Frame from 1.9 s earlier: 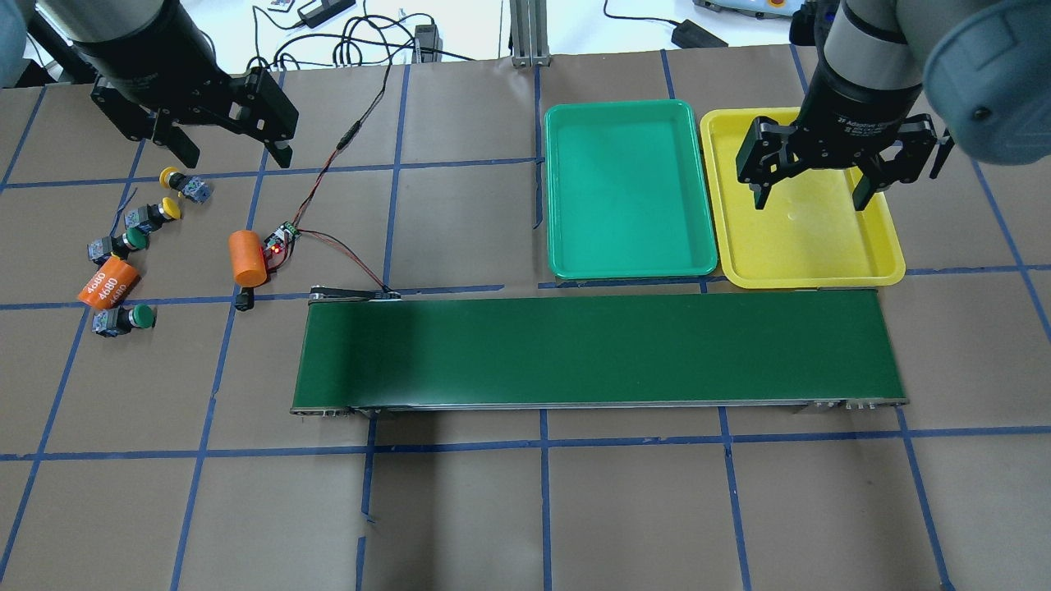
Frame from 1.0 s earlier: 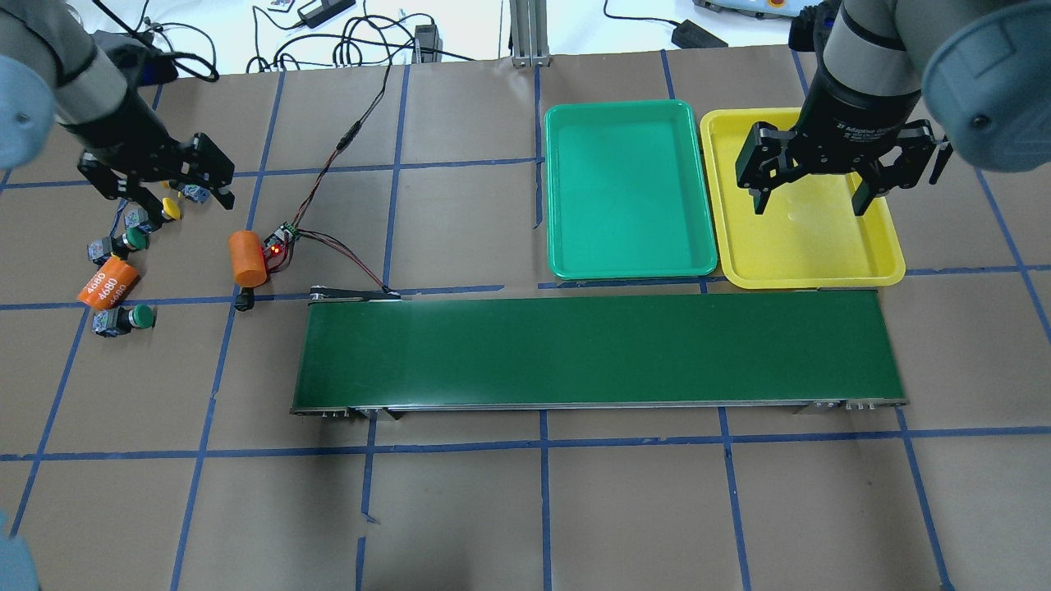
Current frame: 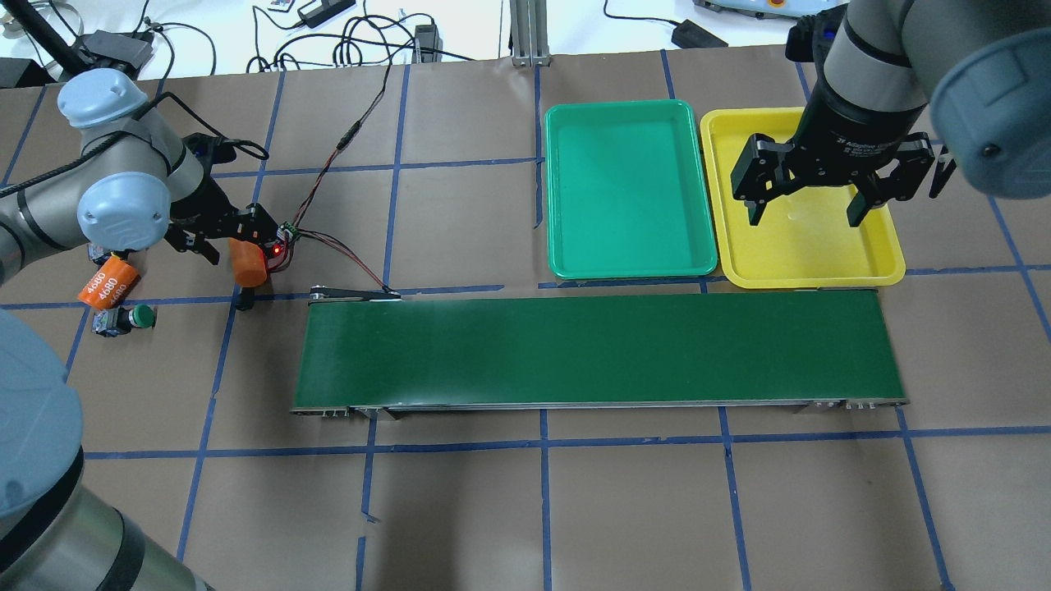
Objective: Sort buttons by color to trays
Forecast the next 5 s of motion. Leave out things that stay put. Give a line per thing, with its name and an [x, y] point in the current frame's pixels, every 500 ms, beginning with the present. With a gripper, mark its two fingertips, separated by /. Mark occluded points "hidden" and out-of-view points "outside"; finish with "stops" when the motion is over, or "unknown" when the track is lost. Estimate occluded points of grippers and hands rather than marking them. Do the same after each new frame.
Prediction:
plain orange cylinder: [248, 258] [248, 261] [240, 266] [244, 282] [275, 307] [329, 334] [359, 348] [373, 349] [387, 350] [401, 350] [413, 350]
robot's left gripper: [218, 259]/[271, 253] [231, 263]/[276, 258] [236, 271]/[265, 266] [226, 291]/[258, 276] [285, 330]/[315, 308] [336, 357]/[362, 333] [315, 341]/[362, 300] [199, 293]/[257, 257] [85, 261]/[145, 240] [67, 252]/[116, 253] [88, 273]/[131, 278]
robot's right gripper: [757, 217]/[848, 219] [756, 217]/[847, 219] [756, 217]/[847, 219] [756, 217]/[847, 219] [756, 218]/[847, 219] [757, 218]/[847, 220] [756, 220]/[846, 222] [756, 221]/[846, 221] [738, 215]/[826, 215] [732, 217]/[819, 219] [732, 218]/[818, 220]

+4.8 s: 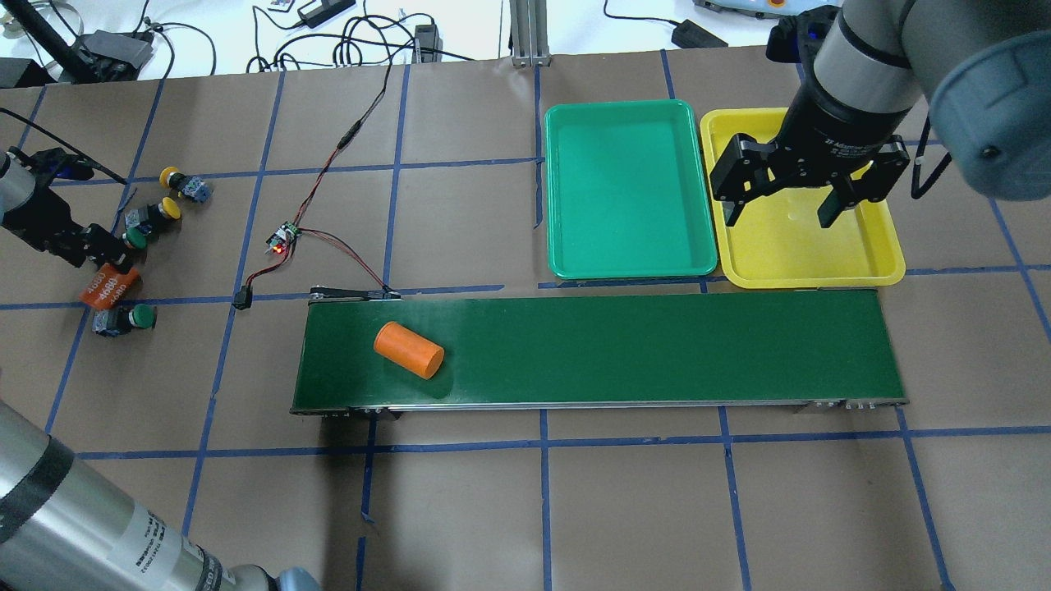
plain orange cylinder: [409, 350] [422, 350] [434, 350] [448, 350] [461, 350] [474, 349] [486, 348] [496, 348] [513, 348] [525, 348] [538, 348]
orange cylinder marked 4680: [108, 282] [106, 272] [104, 262] [165, 259] [267, 268] [326, 295] [365, 323] [395, 345] [414, 364] [424, 348] [433, 335]
robot's left gripper: [82, 263]/[127, 269] [89, 282]/[130, 288] [91, 272]/[115, 276] [146, 243]/[169, 251] [273, 262]/[291, 280] [329, 289]/[340, 316] [362, 296]/[374, 334] [303, 257]/[325, 314] [167, 243]/[204, 283] [95, 242]/[123, 281] [88, 281]/[109, 319]

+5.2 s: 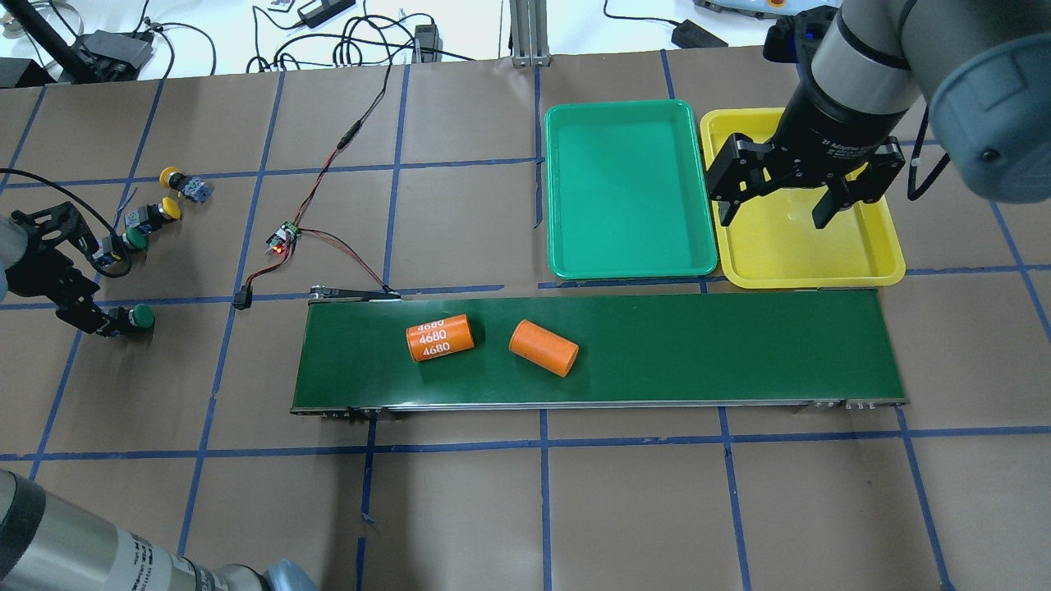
plain orange cylinder: [544, 348] [553, 348] [563, 348] [578, 348] [593, 348] [607, 346] [620, 346] [634, 346] [647, 346] [661, 346] [675, 346]
orange cylinder marked 4680: [440, 338] [450, 345] [461, 348] [475, 346] [490, 345] [505, 344] [517, 343] [532, 343] [545, 343] [558, 343] [571, 343]
green push button: [123, 320] [123, 315] [132, 306] [225, 312] [314, 320] [360, 334] [371, 335] [384, 335] [398, 335] [409, 335] [422, 335]
green push button: [118, 246] [118, 246] [118, 246] hidden hidden [118, 246] hidden [118, 246] [118, 246] [119, 245] [144, 249]
robot's left gripper: [94, 291]/[114, 327] [111, 307]/[121, 325] [130, 293]/[143, 310] [233, 287]/[248, 308] [304, 313]/[321, 333] [321, 307]/[349, 341] [199, 235]/[234, 272] [94, 187]/[121, 224] [83, 230]/[105, 264] [100, 241]/[116, 265] [110, 242]/[119, 257]

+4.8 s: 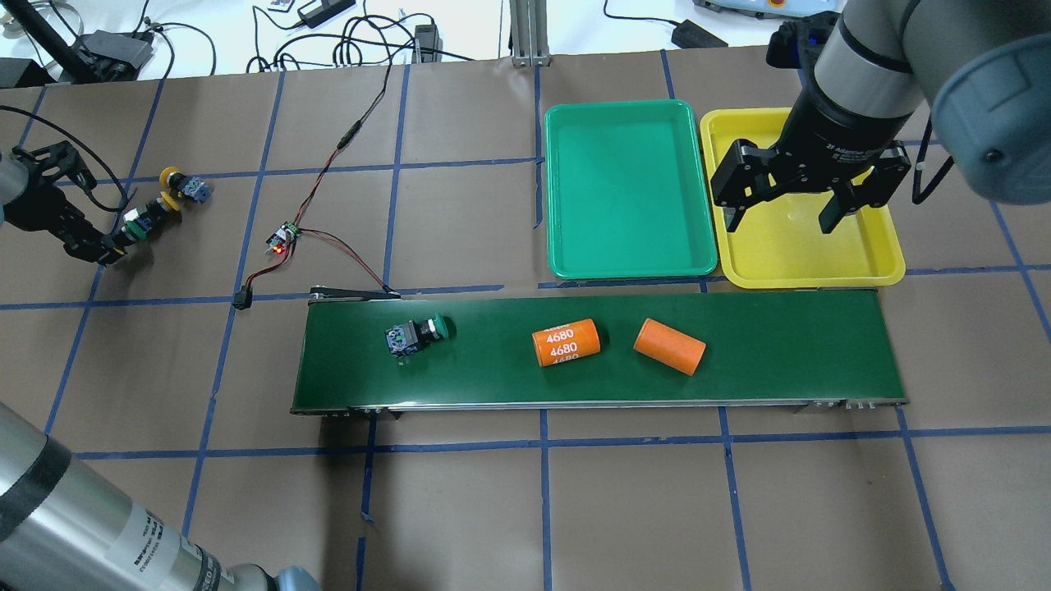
plain orange cylinder: [670, 346] [683, 346] [697, 346] [712, 346] [723, 345] [731, 345] [746, 345] [761, 345] [778, 345] [793, 345] [807, 344]
orange cylinder marked 4680: [567, 343] [580, 342] [593, 341] [606, 341] [618, 341] [626, 341] [640, 341] [654, 340] [672, 339] [684, 338] [698, 336]
green push button: [417, 335] [430, 335] [443, 334] [456, 333] [467, 333] [477, 333] [490, 333] [503, 333] [519, 333] [533, 332] [547, 332]
green push button: [120, 241] [186, 262] [261, 280] [331, 301] [363, 324] [377, 336] [388, 336] [401, 335] [419, 335] [431, 335] [445, 334]
yellow push button: [154, 210] hidden hidden hidden [145, 236] stops
robot's left gripper: [106, 244]/[115, 259] [159, 250]/[168, 267] [248, 275]/[257, 295] [316, 310]/[328, 330] [348, 325]/[367, 350] [288, 251]/[321, 294] [160, 181]/[185, 221] [118, 185]/[150, 211] [117, 204]/[157, 222] [124, 223]/[165, 237] [128, 235]/[167, 247]

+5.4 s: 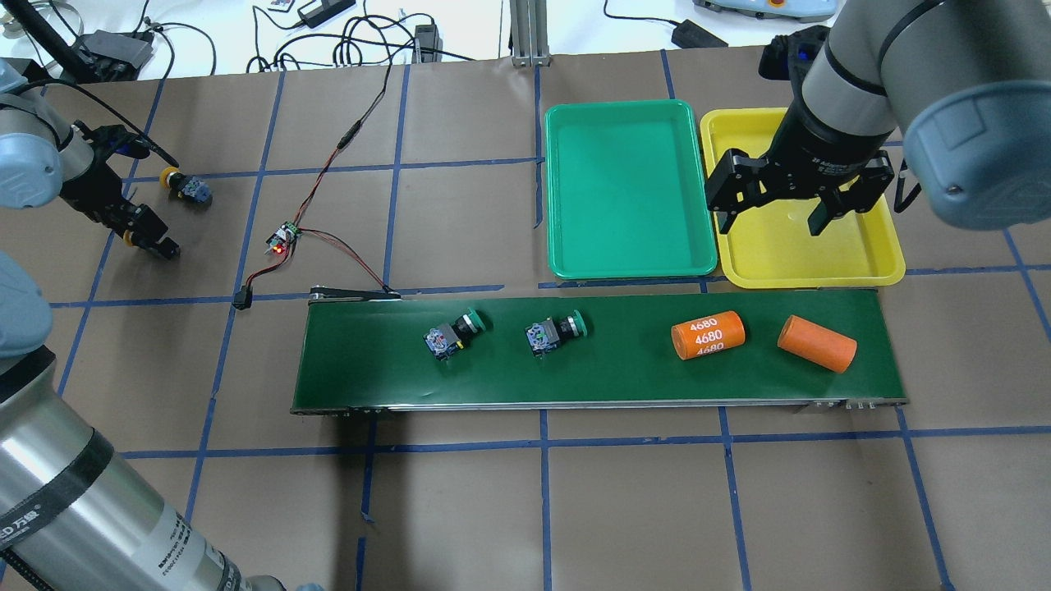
plain orange cylinder: [818, 343] [831, 343] [844, 343] [857, 343] [868, 342] [879, 342] [905, 354] [935, 369] [966, 385] [975, 393] [977, 399]
orange cylinder marked 4680: [708, 335] [721, 335] [734, 335] [747, 335] [758, 334] [769, 333] [782, 333] [796, 332] [809, 332] [822, 332] [835, 332]
green push button: [557, 332] [569, 331] [582, 331] [594, 330] [605, 330] [615, 330] [627, 330] [640, 330] [653, 330] [666, 329] [678, 329]
green push button: [455, 333] [467, 333] [480, 332] [492, 332] [503, 332] [513, 332] [526, 331] [539, 331] [552, 330] [564, 330] [576, 330]
yellow push button: [149, 240] [211, 268] [272, 296] [333, 324] [357, 332] [381, 338] [396, 340] [409, 340] [422, 340] [434, 340] [446, 340]
robot's left gripper: [129, 236]/[166, 248] [143, 247]/[181, 255] [243, 280]/[293, 283] [313, 328]/[364, 323] [332, 331]/[393, 323] [251, 250]/[311, 244] [168, 159]/[222, 163] [152, 150]/[198, 161] [164, 166]/[206, 178] [172, 178]/[212, 190] [183, 189]/[217, 194]
robot's right gripper: [726, 226]/[809, 229] [732, 232]/[814, 236] [737, 247]/[820, 252] [739, 262]/[823, 267] [746, 258]/[831, 264] [757, 247]/[842, 275] [746, 245]/[814, 296] [709, 258]/[765, 312] [692, 250]/[740, 301] [681, 268]/[724, 317] [671, 286]/[714, 334]

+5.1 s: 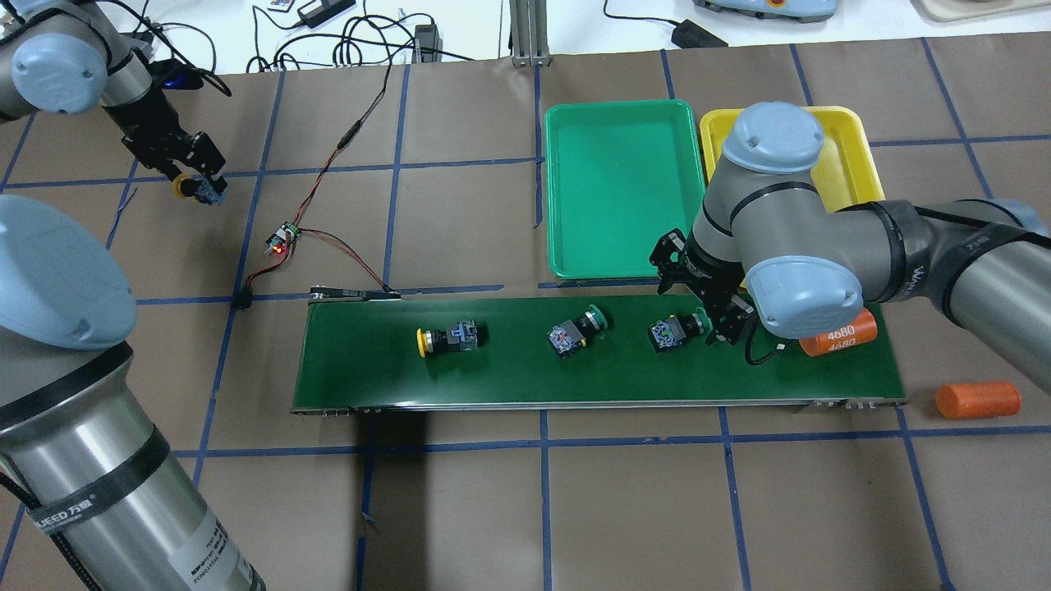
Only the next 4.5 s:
orange cylinder marked 4680: [838, 332] [851, 332] [864, 331] [877, 331] [890, 330] [903, 328] [916, 324] [929, 320] stops
green push button: [680, 328] [686, 325] [679, 295] [663, 250] [648, 205] [642, 187] stops
green push button: [578, 330] [590, 329] [602, 328] [614, 328] [626, 328] [637, 329] [649, 329] [660, 330] [668, 306] [651, 250]
yellow push button: [448, 340] [460, 339] [472, 338] [484, 337] [496, 337] [508, 337] [519, 337] [530, 337] [543, 337] [558, 337]
yellow push button: [199, 187] [270, 221] [314, 252] [341, 283] [368, 314] [386, 327] [397, 328] [407, 328] [420, 327] [435, 327]
robot's left gripper: [188, 187]/[223, 190] [256, 198]/[303, 193] [312, 275]/[366, 268] [336, 319]/[388, 312] [333, 320]/[393, 311] [298, 250]/[369, 240] [246, 191]/[329, 183] [231, 178]/[315, 173] stops
robot's right gripper: [669, 290]/[713, 336] [675, 311]/[700, 336] [683, 279]/[703, 298] [662, 183]/[679, 203] [646, 174]/[686, 215] [651, 245]/[698, 292] [652, 297]/[696, 347] [652, 310]/[690, 354] [660, 296]/[679, 318] [651, 207]/[672, 229]

